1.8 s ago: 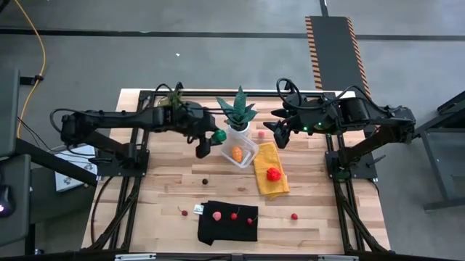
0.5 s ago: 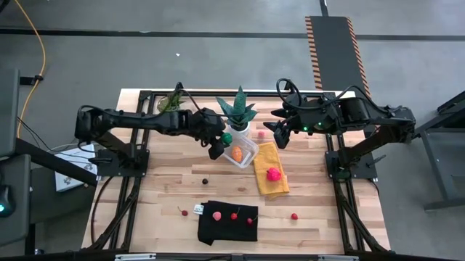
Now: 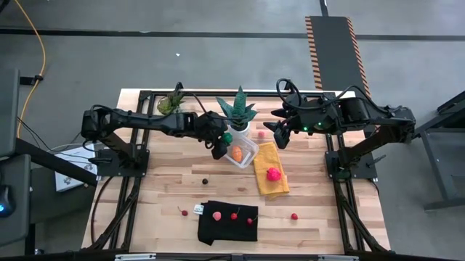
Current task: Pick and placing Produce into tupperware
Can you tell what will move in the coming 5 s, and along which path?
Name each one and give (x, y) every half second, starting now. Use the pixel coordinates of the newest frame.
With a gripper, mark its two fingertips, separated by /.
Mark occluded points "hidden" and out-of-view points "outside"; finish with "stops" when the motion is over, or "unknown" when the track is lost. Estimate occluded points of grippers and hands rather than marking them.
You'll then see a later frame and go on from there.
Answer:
robot's left gripper: (225, 135)/(229, 144) (227, 133)/(231, 141) (227, 134)/(231, 142) (227, 134)/(231, 142) (227, 133)/(232, 143) (226, 138)/(230, 147) (217, 139)/(220, 147) (195, 152)/(195, 160) (178, 156)/(177, 162) (167, 154)/(166, 160) (163, 151)/(162, 157)
robot's right gripper: (264, 124)/(271, 114) (264, 124)/(271, 114) (264, 124)/(271, 114) (264, 124)/(271, 114) (264, 124)/(271, 114) (264, 125)/(271, 115) (264, 126)/(271, 116) (265, 132)/(271, 121) (263, 148)/(269, 137) (273, 148)/(278, 137) (270, 155)/(274, 143)

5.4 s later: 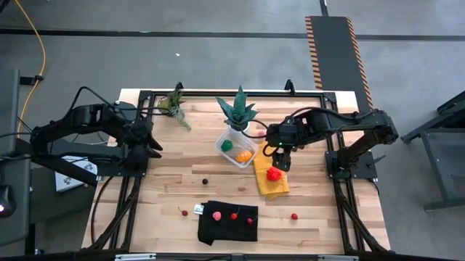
robot's right gripper: (273, 157)/(278, 142) (267, 169)/(270, 152) (266, 171)/(270, 153) (277, 177)/(282, 162) (276, 181)/(279, 167) (274, 178)/(277, 164) (272, 180)/(274, 166) (271, 181)/(273, 167) (270, 183)/(272, 170) (272, 183)/(274, 170) (274, 183)/(275, 170)

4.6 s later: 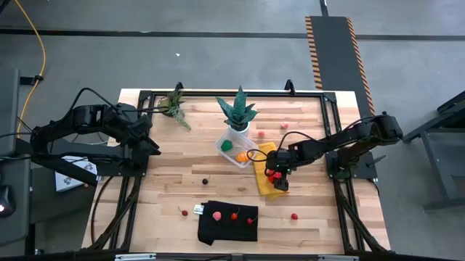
red toy pomegranate: (274, 175) (275, 175) (274, 175) (267, 173) (259, 170) (250, 158) (243, 149) stops
robot's right gripper: (272, 183)/(274, 170) (274, 182)/(275, 170) (273, 182)/(274, 170) (267, 181)/(268, 169) (257, 177)/(259, 165) (247, 164)/(250, 153) (239, 156)/(243, 145) stops

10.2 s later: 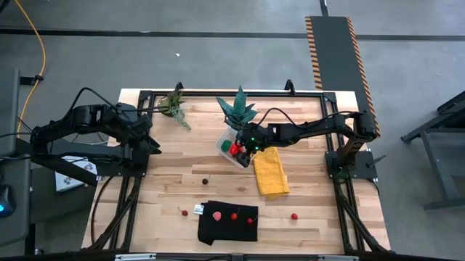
robot's left gripper: (160, 147)/(161, 152) (159, 147)/(161, 152) (159, 147)/(161, 152) (159, 147)/(161, 152) (160, 147)/(161, 152) (160, 146)/(162, 151) (163, 141)/(165, 147) (168, 139)/(170, 145) (172, 137)/(174, 143) (176, 134)/(178, 140) (180, 136)/(182, 141)
robot's right gripper: (233, 156)/(238, 146) (233, 152)/(239, 143) (237, 156)/(245, 144) (235, 155)/(243, 143) (232, 152)/(240, 141) (247, 155)/(252, 146) (259, 154)/(262, 147) (275, 155)/(277, 153) (286, 167)/(288, 165) (296, 174)/(297, 172) (288, 187)/(289, 185)

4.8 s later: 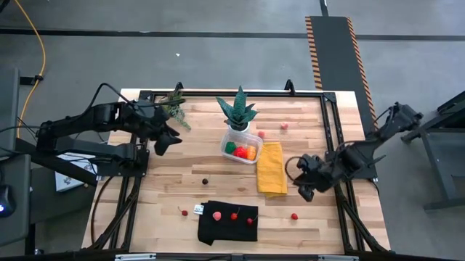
robot's left gripper: (179, 135)/(181, 140) (181, 141)/(182, 146) (188, 142)/(186, 148) (185, 151)/(182, 156) (182, 169)/(178, 175) (177, 176)/(173, 183) (175, 180)/(172, 188) (175, 182)/(173, 189) (173, 185)/(170, 193) stops
robot's right gripper: (293, 183)/(294, 181) (282, 184)/(283, 182) (280, 186)/(281, 184) (279, 187)/(280, 185) (279, 190)/(280, 188) (281, 195)/(281, 193) (289, 198)/(289, 196) (288, 200)/(290, 199) (296, 205)/(297, 204) (295, 211)/(296, 209) (299, 215)/(306, 210)

